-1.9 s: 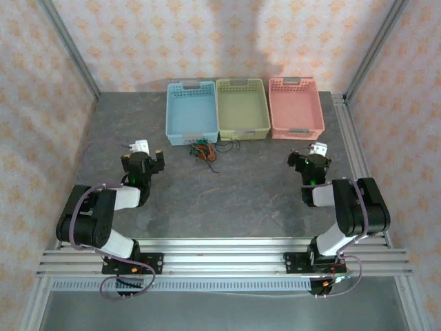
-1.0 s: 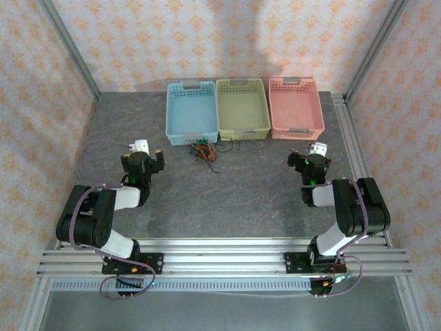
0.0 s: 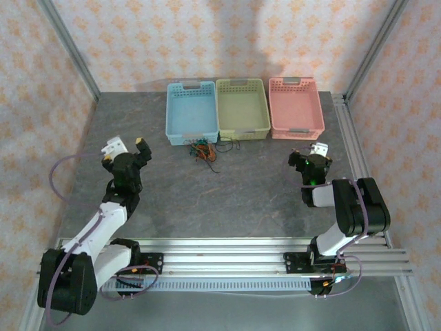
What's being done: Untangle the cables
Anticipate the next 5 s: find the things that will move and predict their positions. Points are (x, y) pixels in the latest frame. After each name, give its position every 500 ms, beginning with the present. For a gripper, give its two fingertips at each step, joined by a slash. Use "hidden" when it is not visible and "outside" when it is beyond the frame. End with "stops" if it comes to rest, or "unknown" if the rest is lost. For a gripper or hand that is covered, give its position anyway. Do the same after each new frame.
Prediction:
orange cable: (205, 152) (205, 152) (205, 152) hidden (220, 172) (223, 181) stops
green cable: (198, 148) (198, 148) (198, 148) (198, 148) (211, 164) (219, 176) (222, 172) stops
black cable: (219, 149) (219, 149) (219, 149) (219, 149) (224, 163) (228, 171) (229, 169) stops
robot's left gripper: (113, 152)/(137, 140) (134, 155)/(156, 146) (138, 156)/(159, 148) (137, 158)/(158, 149) (140, 157)/(161, 149) (179, 158)/(198, 155) (189, 167)/(206, 165) (192, 170)/(210, 168) (197, 174)/(213, 173) (200, 174)/(215, 173) (205, 175)/(218, 175)
robot's right gripper: (298, 151)/(321, 156) (295, 139)/(318, 143) (212, 155)/(229, 154) (197, 150)/(212, 148) (219, 166)/(220, 166) (227, 181)/(228, 181) (229, 174)/(229, 174) (227, 174)/(232, 173) (229, 170)/(234, 169) (230, 173)/(231, 173) (225, 173)/(225, 173)

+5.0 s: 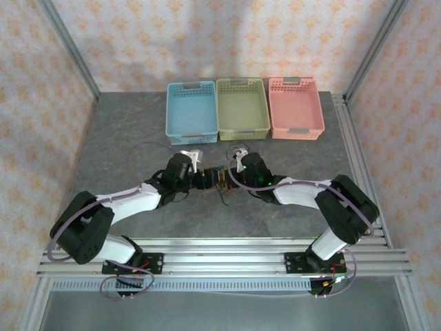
orange cable: (223, 181) (223, 180) (221, 181) (222, 178) (221, 174) (200, 175) (202, 178) (215, 180) (213, 183) stops
green cable: (220, 172) (218, 172) (218, 172) (217, 172) (214, 173) (193, 174) (181, 174) stops
black cable: (229, 168) (229, 168) (228, 168) (226, 167) (226, 166) (214, 165) (205, 165) stops
robot's left gripper: (205, 175)/(218, 175) (211, 179)/(220, 179) (214, 179)/(216, 179) (208, 172)/(208, 172) (189, 167)/(189, 167) (148, 166)/(148, 166) (150, 167)/(150, 167) (169, 170)/(188, 169) (200, 174)/(215, 178) (214, 181)/(228, 187) (215, 178)/(228, 183)
robot's right gripper: (225, 173)/(225, 173) (225, 173)/(225, 173) (225, 173)/(225, 173) (238, 167)/(238, 167) (261, 162)/(261, 162) (293, 162)/(293, 162) (295, 163)/(295, 163) (261, 157)/(261, 157) (238, 165)/(238, 165) (234, 167)/(234, 167) (233, 168)/(233, 168)

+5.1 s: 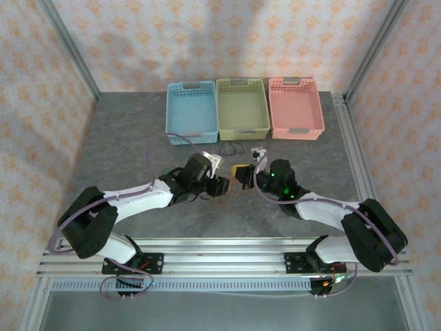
orange cable: (214, 185) (215, 187) (205, 181) (195, 176) (193, 176) (193, 177) (195, 177) (196, 177) (199, 177) stops
robot's left gripper: (216, 178)/(227, 182) (221, 181)/(221, 181) (196, 165)/(196, 165) (188, 165)/(188, 165) (186, 166)/(186, 166) (194, 168)/(194, 168) (200, 165)/(200, 165) (205, 163)/(205, 163) (208, 165)/(208, 165) stops
robot's right gripper: (233, 168)/(233, 168) (233, 167)/(233, 167) (247, 161)/(247, 161) (249, 157)/(260, 157) (229, 167)/(237, 166) (221, 172)/(231, 168) (222, 173)/(230, 168) (217, 180)/(224, 174) (211, 183)/(218, 177) (210, 177)/(216, 175) (209, 174)/(212, 173)

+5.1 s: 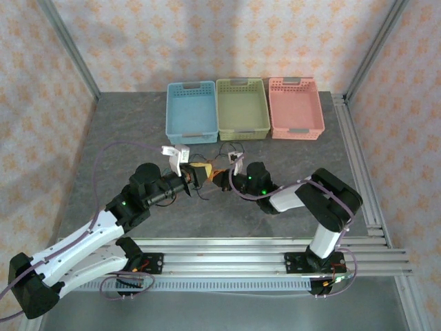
orange cable: (200, 176) (191, 173) (194, 172) (200, 175) (205, 177) (214, 179) (218, 181) (216, 181) (214, 181) (212, 178) (208, 177)
robot's left gripper: (210, 165)/(210, 165) (171, 157)/(171, 157) (168, 163)/(168, 163) (181, 171)/(181, 171) (194, 171)/(194, 172) (189, 168)/(210, 171) (217, 171)/(232, 176) (217, 174)/(229, 180) (222, 176)/(222, 176) (217, 160)/(217, 161) (164, 177)/(164, 177)
robot's right gripper: (210, 174)/(211, 174) (228, 165)/(228, 165) (266, 157)/(266, 157) (281, 156)/(281, 156) (280, 156)/(280, 156) (294, 156)/(294, 156) (301, 158)/(301, 158) (299, 159)/(299, 159) (299, 159)/(299, 159) (302, 160)/(302, 160) (306, 162)/(306, 162)

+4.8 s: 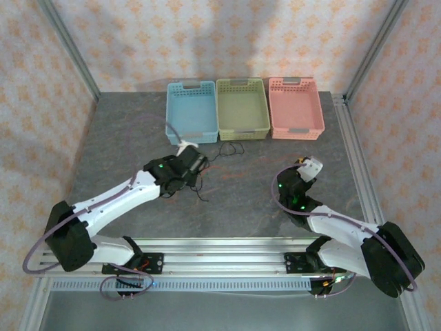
orange cable: (212, 177) (203, 177) (200, 178) (193, 178) (187, 178) (181, 178) stops
robot's left gripper: (184, 168)/(185, 168) (156, 176)/(156, 176) (158, 179)/(158, 179) (165, 180)/(165, 180) (175, 170)/(175, 170) (178, 155)/(178, 155) (176, 150)/(177, 150) (179, 151)/(179, 151) (181, 152)/(181, 152) stops
robot's right gripper: (304, 161)/(304, 161) (307, 163)/(307, 163) (303, 163)/(303, 163) (288, 162)/(294, 165) (258, 157)/(270, 158) (216, 180)/(227, 168) (203, 190)/(207, 175) (200, 195)/(202, 182) (200, 195)/(201, 184) (198, 193)/(199, 186) (196, 195)/(197, 189)

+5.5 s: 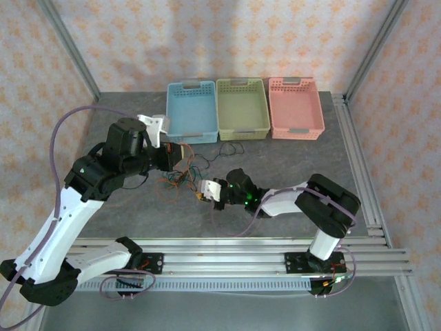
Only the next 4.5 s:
orange cable: (180, 176) (184, 186) (192, 193) (198, 198) (204, 203) (205, 205) (205, 205) (200, 199) (197, 195) (196, 193)
robot's left gripper: (182, 149)/(182, 149) (142, 152)/(168, 145) (168, 153)/(187, 167) (209, 171)/(212, 198) (216, 178)/(215, 200) (217, 194)/(216, 201) (212, 196)/(212, 201) (210, 192)/(210, 192) (208, 186)/(208, 186) (208, 183)/(208, 183)
robot's right gripper: (198, 194)/(198, 194) (208, 187)/(208, 187) (212, 192)/(212, 192) (214, 196)/(214, 196) (216, 201)/(216, 201) (218, 201)/(218, 201) (219, 201)/(219, 201) (220, 203)/(221, 191) (220, 202)/(223, 184) (214, 191)/(217, 178)

